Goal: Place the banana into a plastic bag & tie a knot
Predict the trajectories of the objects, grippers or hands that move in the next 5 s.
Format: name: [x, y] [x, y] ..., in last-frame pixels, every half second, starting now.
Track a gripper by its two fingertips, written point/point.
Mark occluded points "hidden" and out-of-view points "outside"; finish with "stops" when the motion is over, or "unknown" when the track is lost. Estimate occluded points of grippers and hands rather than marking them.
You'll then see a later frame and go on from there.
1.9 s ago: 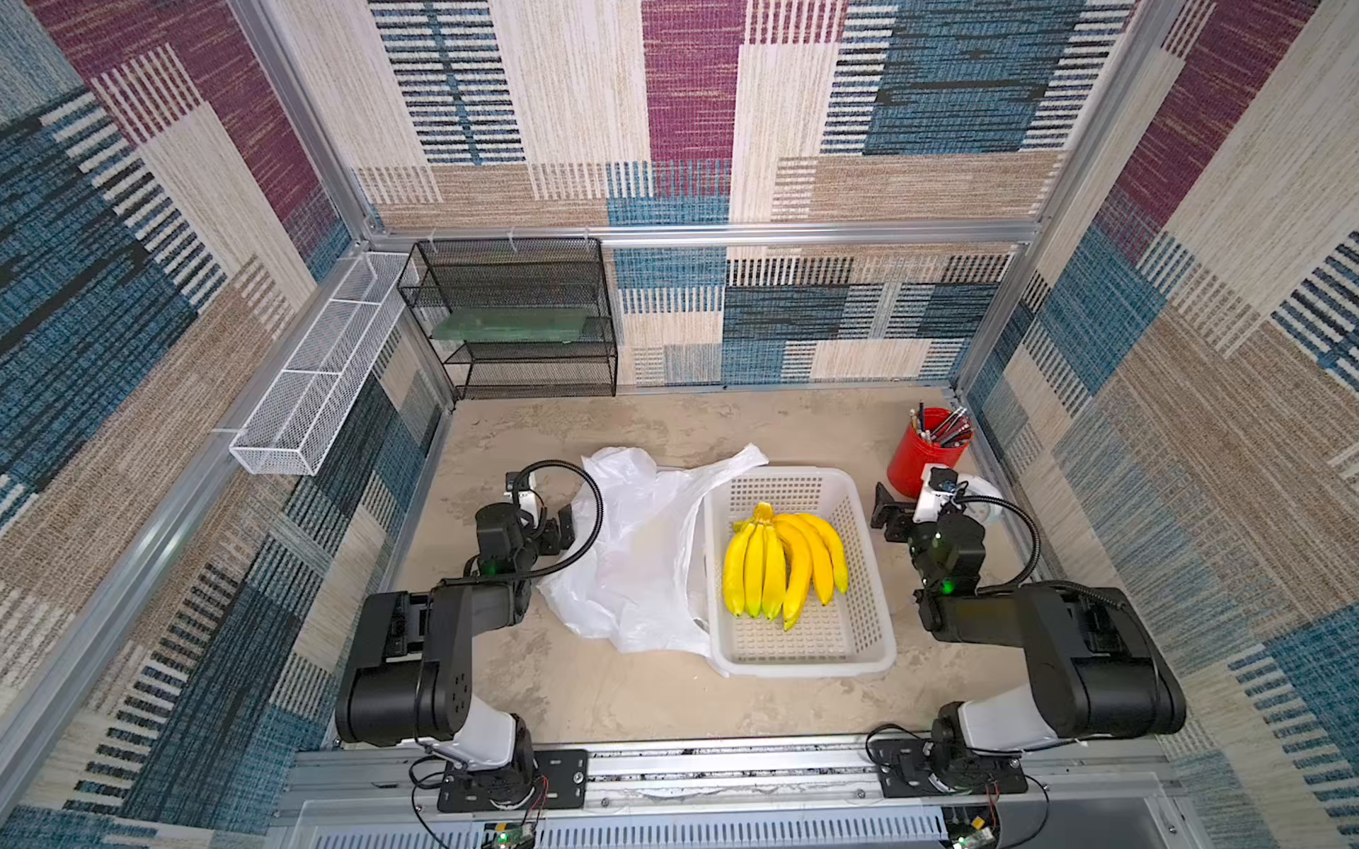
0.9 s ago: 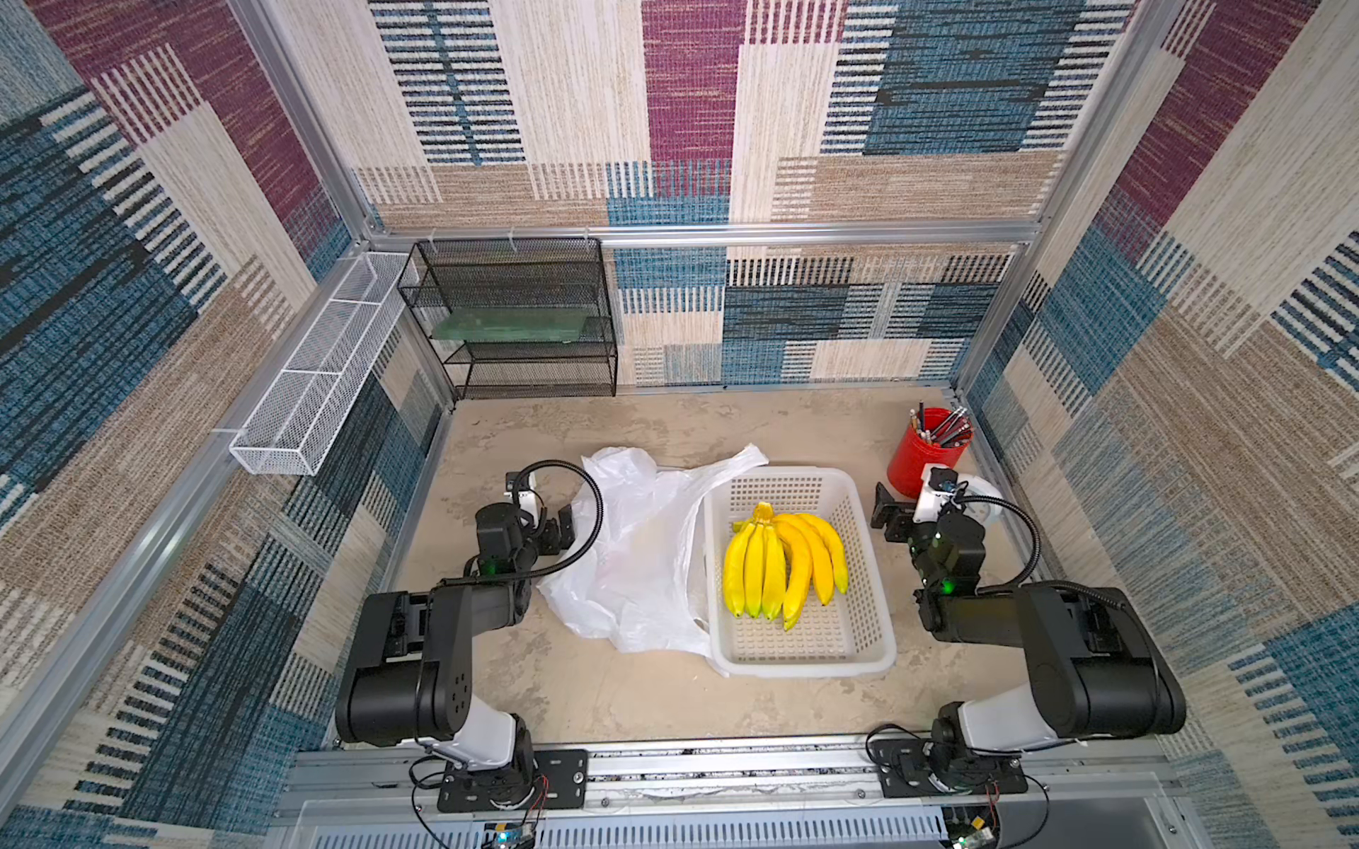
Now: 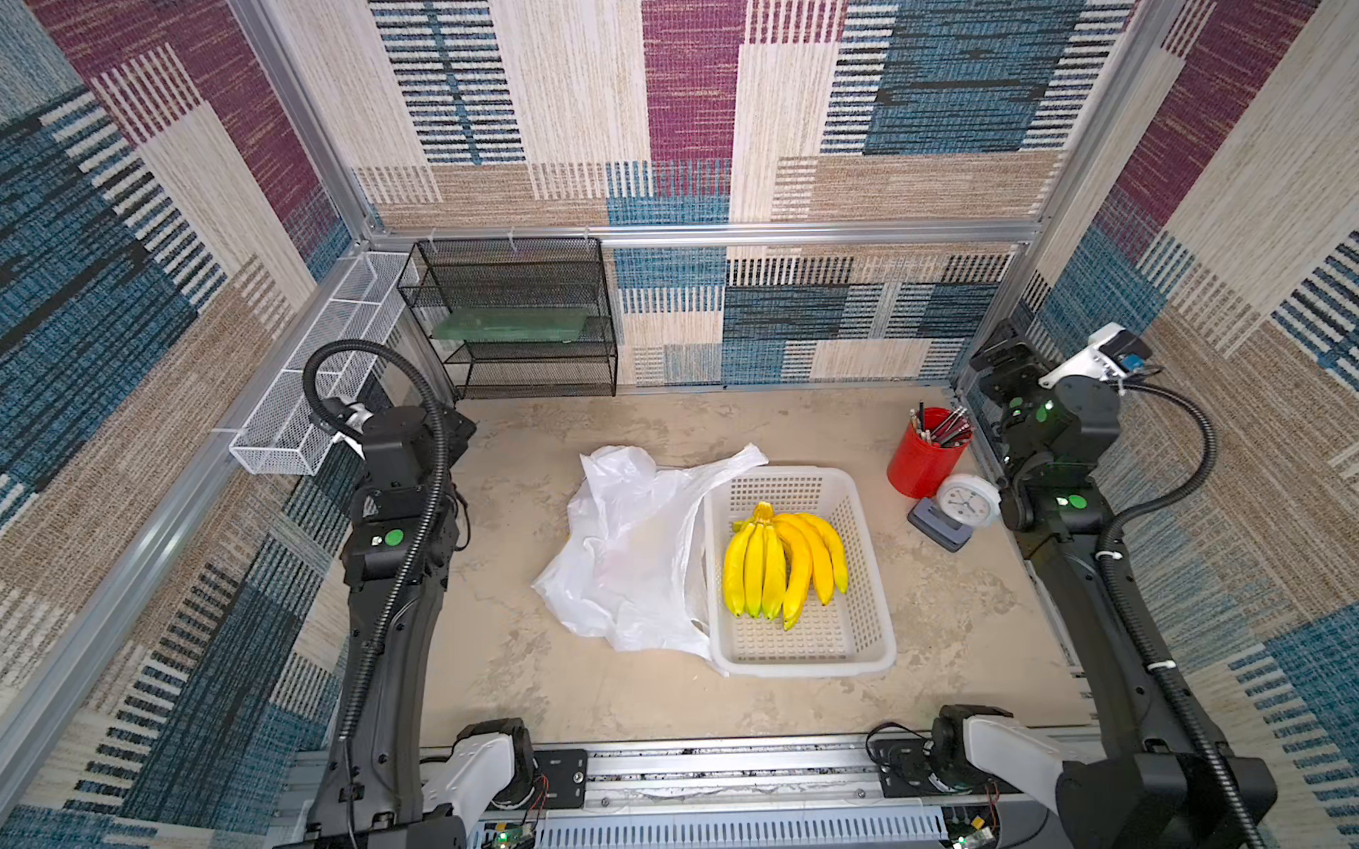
white plastic bag: [635, 552] [635, 552] [635, 552] [603, 522] [580, 503] [572, 495] [571, 487] [570, 482] [574, 483] [576, 487] [578, 493]
robot's left gripper: [396, 456]/[441, 404] [623, 627]/[658, 596] [666, 679]/[700, 639] [638, 614]/[639, 612] [545, 592]/[553, 588] [538, 654]/[588, 613] [582, 645]/[603, 615] [579, 586]/[581, 585] [547, 585]/[548, 584] [532, 588]/[533, 588] [531, 589]/[532, 589]
robot's right gripper: [996, 322]/[1039, 361] [770, 425]/[828, 426] [743, 466]/[800, 458] [743, 472]/[797, 461] [678, 495]/[726, 470] [681, 497]/[728, 473] [697, 496]/[743, 475] [761, 483]/[808, 472] [757, 508]/[798, 488] [749, 520]/[778, 503] [769, 486]/[772, 485]

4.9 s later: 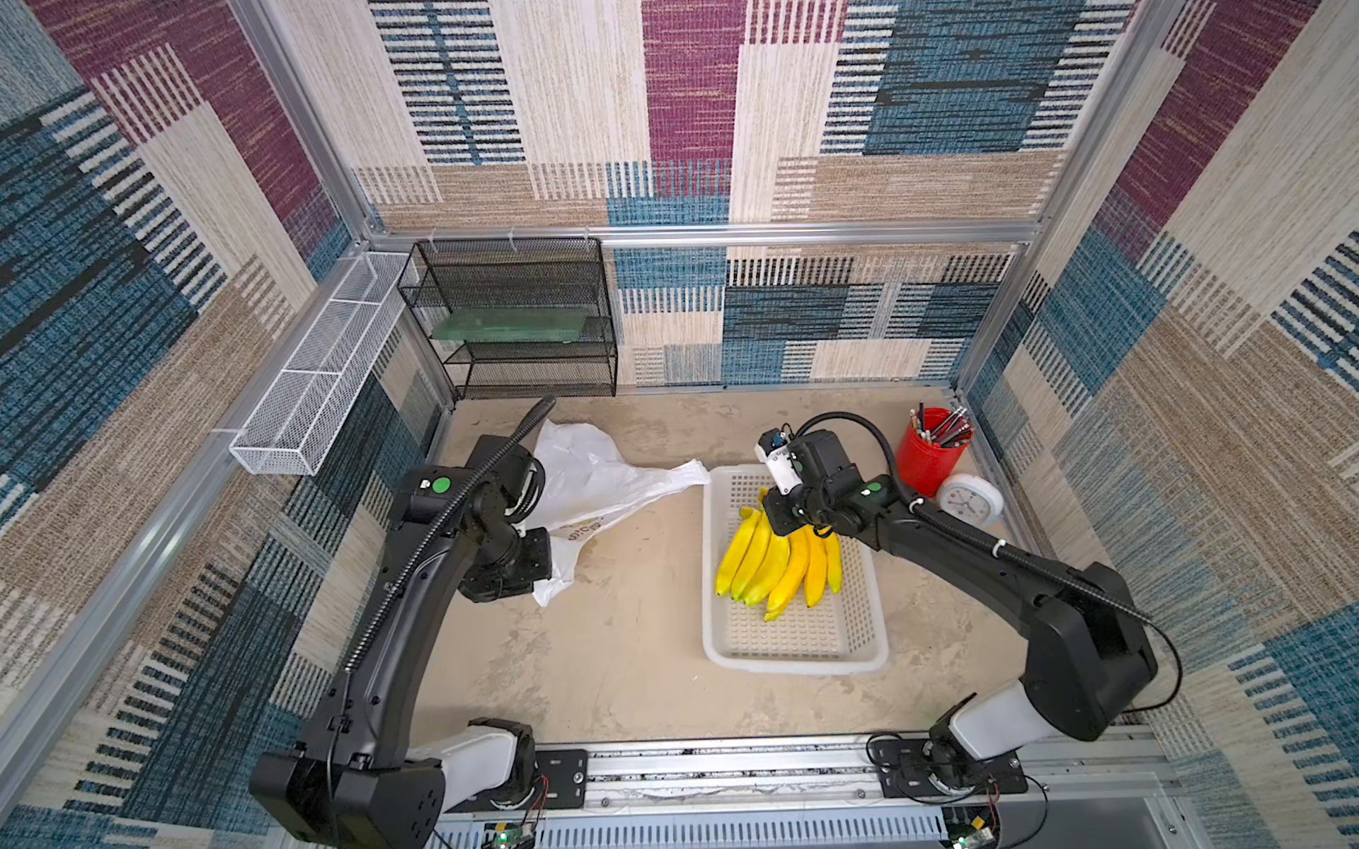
white plastic bag: [578, 490] [582, 503] [578, 509] [578, 525] [581, 531] [575, 534] [573, 535] [573, 541] [572, 548] stops
bunch of three bananas: [752, 552] [703, 529] [607, 573] [622, 520] [632, 464] [699, 498] [731, 496] [749, 489] [768, 485] [786, 481] [789, 480]
robot's left gripper: [532, 588]/[532, 588] [536, 611]/[537, 610] [556, 622]/[557, 622] [580, 634]/[581, 634] [596, 635]/[597, 635] [585, 656]/[586, 656] [587, 623]/[614, 618] [558, 598]/[622, 586] [574, 578]/[623, 588] [598, 579]/[622, 586] [597, 562]/[628, 571]
robot's right gripper: [764, 503]/[767, 501] [723, 476]/[727, 474] [618, 523]/[621, 522] [640, 485]/[643, 485] [669, 425]/[672, 426] [735, 475]/[739, 474] [775, 446]/[779, 446] [783, 443]/[787, 443] [825, 429]/[830, 429] [837, 435]/[842, 435] [832, 437]/[837, 437]

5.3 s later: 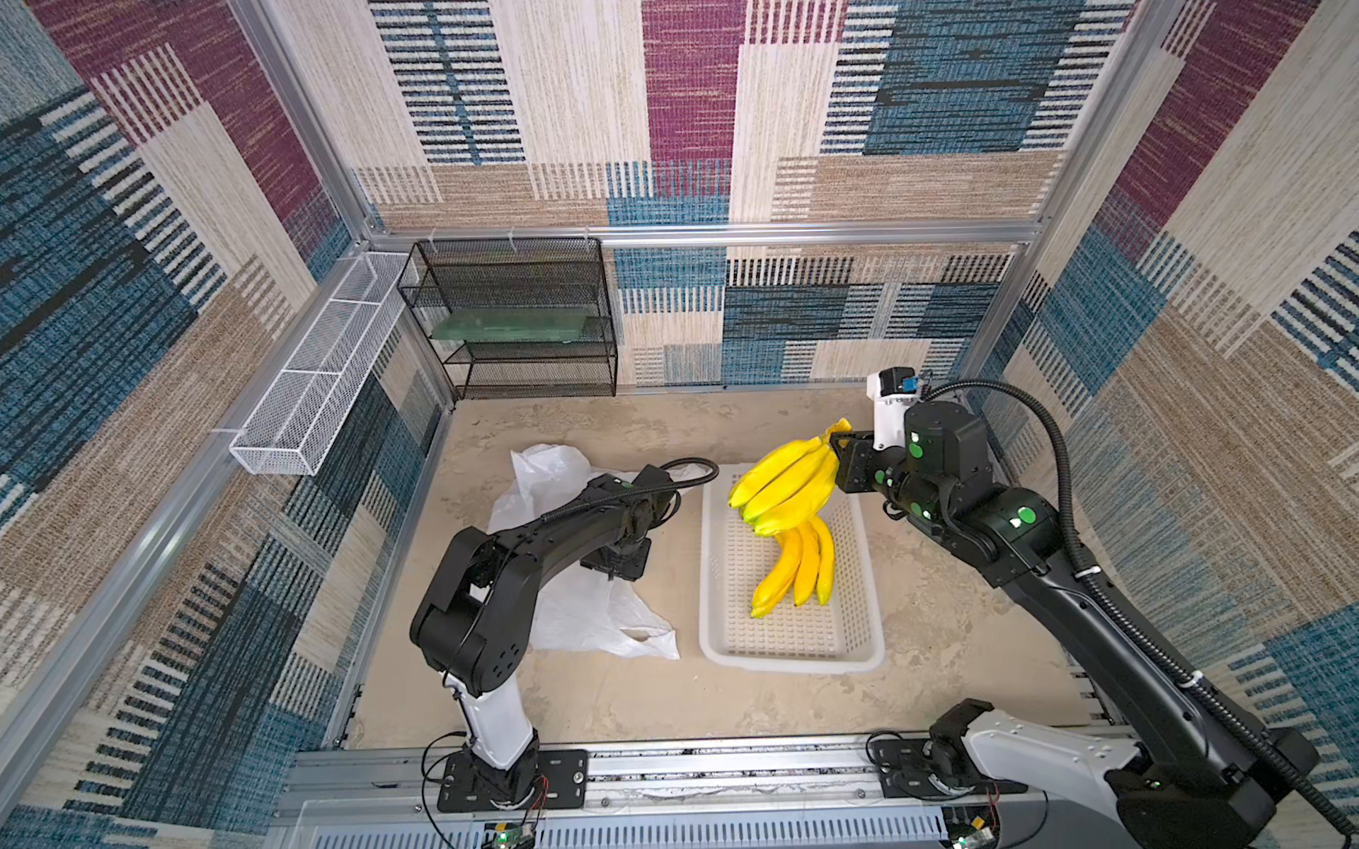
white plastic bag: [571, 556] [582, 553] [609, 545] [607, 539] [602, 539] [592, 534] [587, 522] [597, 519] [600, 531] stops
bunch of three bananas: [788, 480] [766, 496] [716, 533] [652, 535] [624, 554] [598, 560] hidden hidden hidden [608, 529] [621, 521]
robot's left gripper: [596, 563]/[621, 571] [604, 554]/[606, 555] [614, 531]/[614, 531] [625, 512]/[626, 512] [632, 509]/[632, 510] [642, 508]/[642, 508] [642, 517]/[642, 517] [640, 504]/[640, 504] [639, 519]/[640, 519] [615, 518]/[616, 518] [592, 523]/[593, 523]
robot's right gripper: [833, 437]/[837, 437] [823, 448]/[828, 448] [745, 485]/[749, 484] [695, 471]/[699, 470] [658, 501]/[661, 499] [621, 504]/[624, 502] [628, 468]/[631, 467] [647, 457]/[650, 457] [630, 470]/[634, 470] [616, 457]/[649, 458] [728, 479]/[769, 477]

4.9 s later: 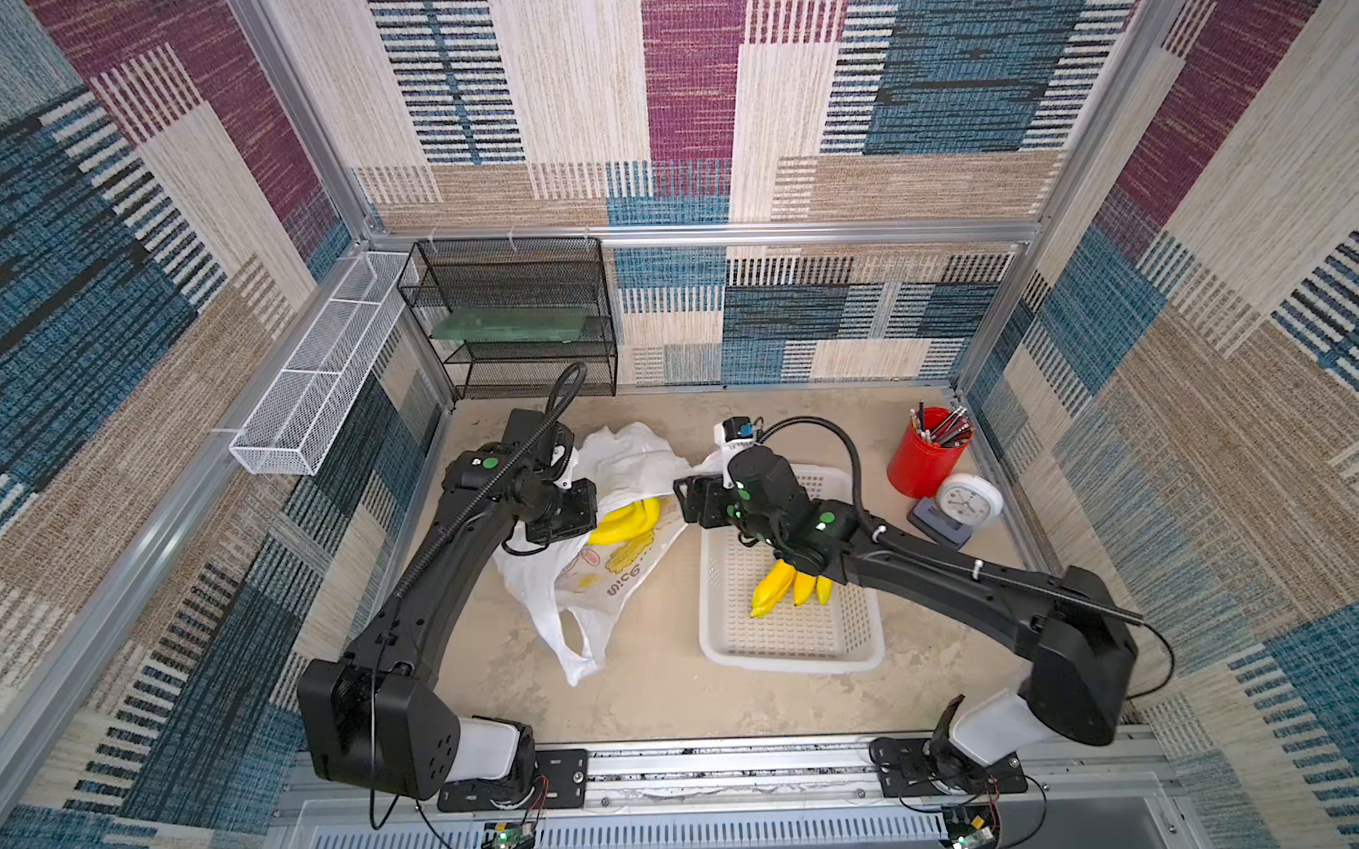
white perforated basket: [788, 567] [788, 567] [787, 564] [785, 557] [775, 547] [760, 545] stops
bunch of two bananas: [788, 560] [788, 560] [788, 560] [785, 558] [766, 555] [765, 551] [694, 613] [651, 558] [646, 535] [646, 538] [631, 534]
robot's left gripper: [595, 525]/[595, 525] [604, 514]/[604, 513] [599, 515]/[600, 515] [599, 518]/[600, 517] [599, 516]/[600, 515] [597, 515]/[597, 515] [599, 515]/[600, 515] [603, 509]/[604, 509] [600, 503]/[600, 503] [602, 502]/[602, 502] [613, 498]/[614, 498]
robot's right gripper: [677, 483]/[718, 480] [724, 491]/[767, 478] [776, 488]/[817, 478] [741, 512]/[772, 494] [755, 505]/[759, 503] [782, 469]/[787, 467] [649, 501]/[653, 498] [658, 467]/[663, 466] [687, 459]/[692, 458] [688, 458]/[693, 457] [652, 454]/[657, 454]

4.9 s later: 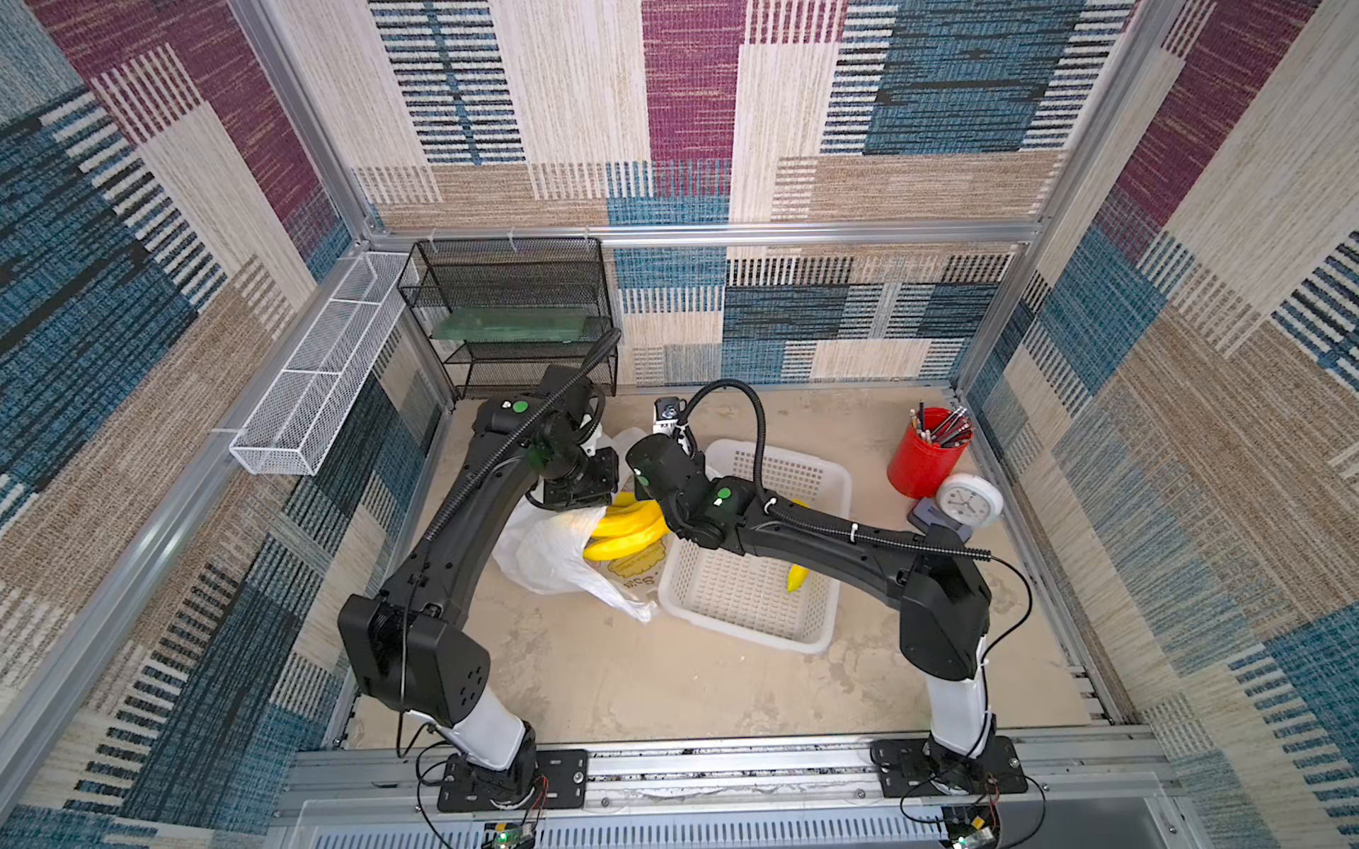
bunch of two bananas: [633, 535] [626, 533] [615, 542] [621, 562] stops
robot's right gripper: [656, 449]/[661, 448] [645, 459]/[649, 459] [640, 475]/[645, 476] [628, 490]/[653, 497] [643, 460]/[677, 474] [780, 469]/[824, 474] [784, 499]/[824, 493] [788, 508]/[817, 503] [790, 518]/[800, 517] [789, 500]/[801, 500] [797, 506]/[830, 508]

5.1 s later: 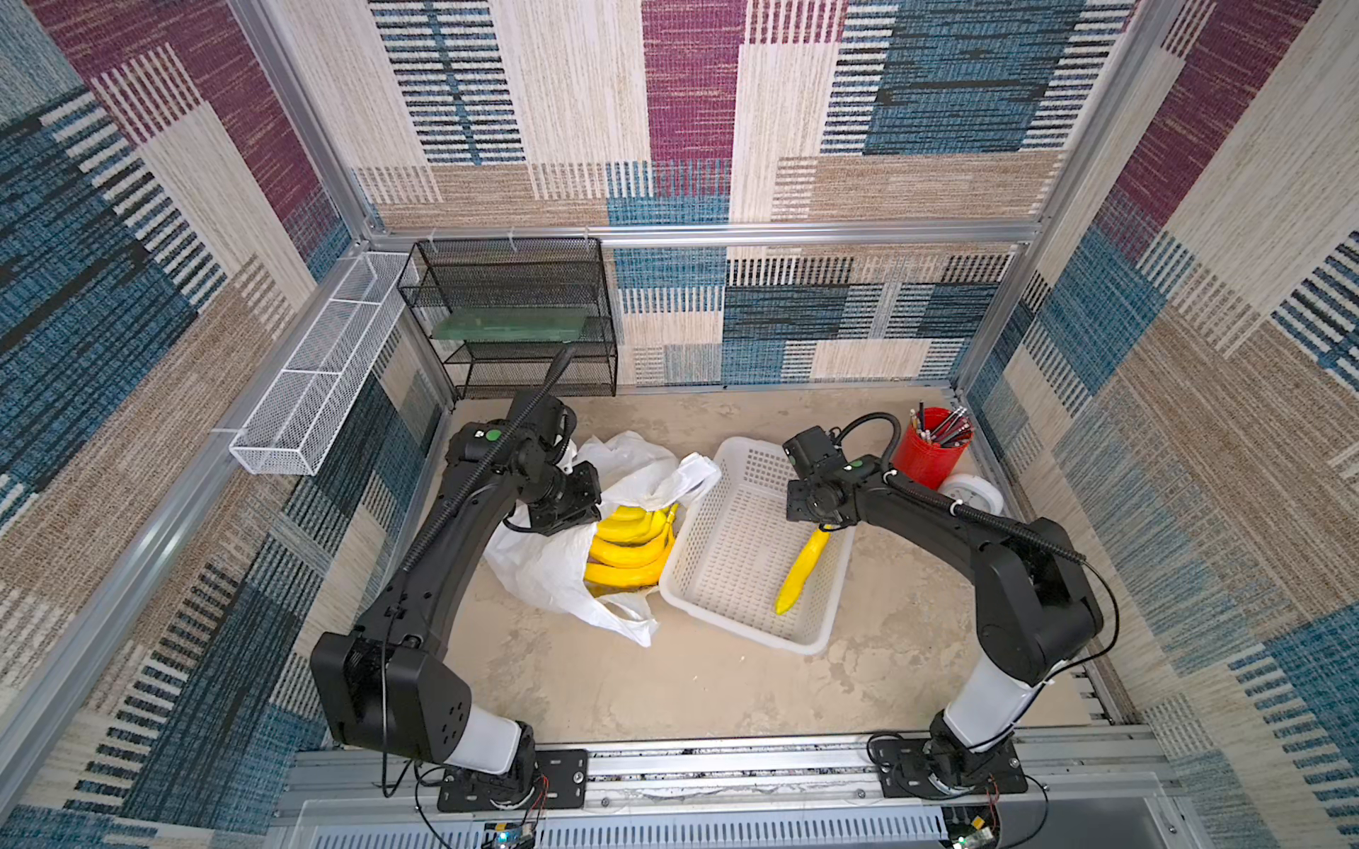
white perforated basket: [764, 543] [767, 545] [767, 545] [767, 545] [767, 545] [767, 545] [767, 545] [767, 545] [767, 545] [767, 545] [796, 478]
single banana: [805, 562] [801, 562] [801, 562] [798, 550] [742, 550] [661, 535] [631, 533] [631, 567] [626, 562] [629, 569] [648, 565]
robot's right gripper: [797, 505]/[835, 508] [804, 510]/[835, 512] [810, 512]/[819, 512] [811, 488]/[813, 488] [755, 482]/[757, 482] [685, 459]/[687, 460] [642, 475]/[644, 476] [619, 467]/[667, 482] [770, 502]/[817, 515] [823, 580]/[845, 590] [860, 497]/[875, 499]

